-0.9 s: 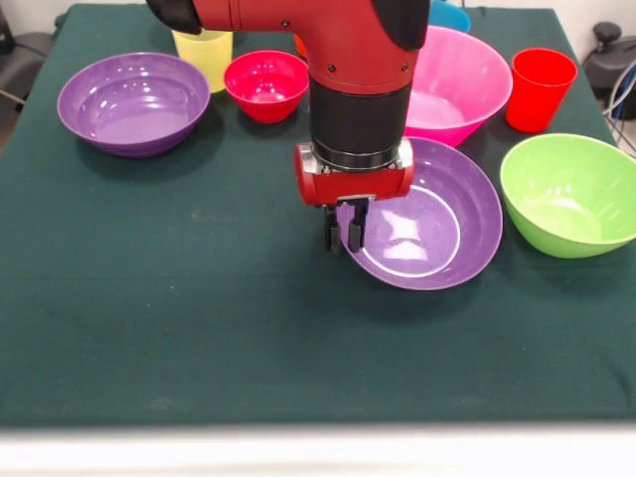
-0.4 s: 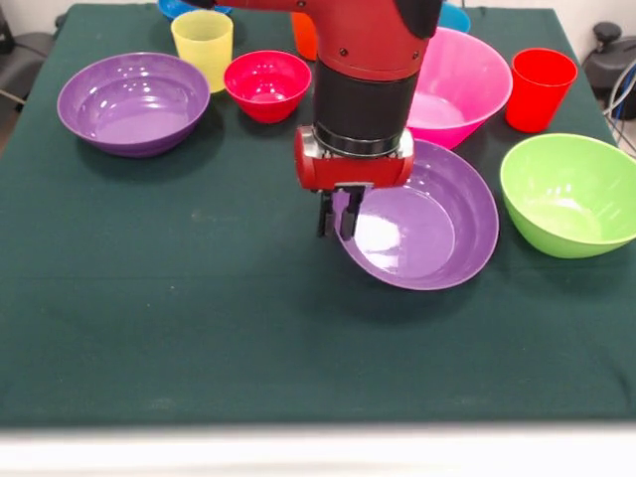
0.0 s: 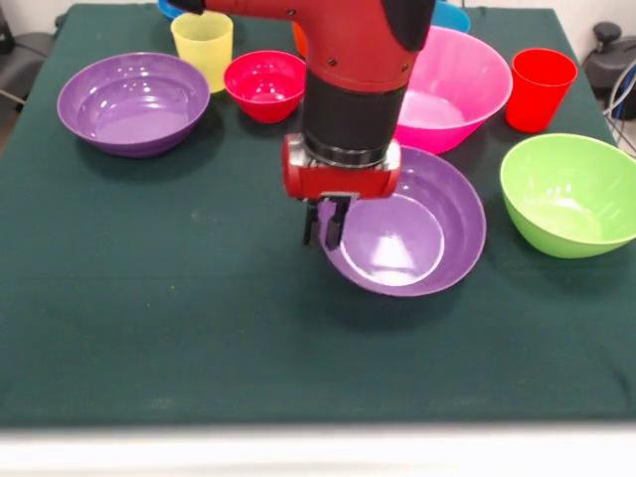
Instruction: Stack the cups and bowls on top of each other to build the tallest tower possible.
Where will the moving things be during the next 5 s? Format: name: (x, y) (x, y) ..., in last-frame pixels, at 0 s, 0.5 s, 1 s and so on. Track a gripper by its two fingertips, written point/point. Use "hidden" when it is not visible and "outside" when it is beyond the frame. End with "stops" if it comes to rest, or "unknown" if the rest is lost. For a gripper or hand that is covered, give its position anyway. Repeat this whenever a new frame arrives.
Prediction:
purple bowl: (402, 221) (342, 275) (233, 314) (181, 312) (186, 315) (198, 326) (224, 335) (296, 341) (348, 343) (347, 348) (338, 301)
robot gripper: (313, 244)/(332, 247) (243, 295)/(263, 299) (123, 325)/(163, 333) (96, 327)/(152, 341) (96, 327)/(153, 338) (124, 321)/(181, 330) (159, 314)/(216, 324) (222, 322)/(277, 331) (253, 330)/(277, 332) (253, 321)/(278, 323) (241, 274)/(258, 275)

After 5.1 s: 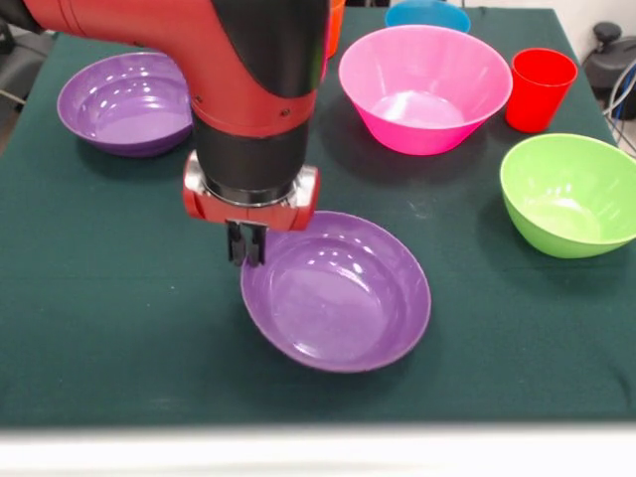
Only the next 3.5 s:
purple bowl: (336, 291) (311, 277) stops
robot gripper: (238, 264)/(254, 265) (210, 241)/(263, 248) (204, 232)/(259, 239) (223, 189)/(279, 195) (264, 133)/(320, 138) (335, 89)/(390, 95) (416, 79)/(468, 84) (426, 73)/(477, 81)

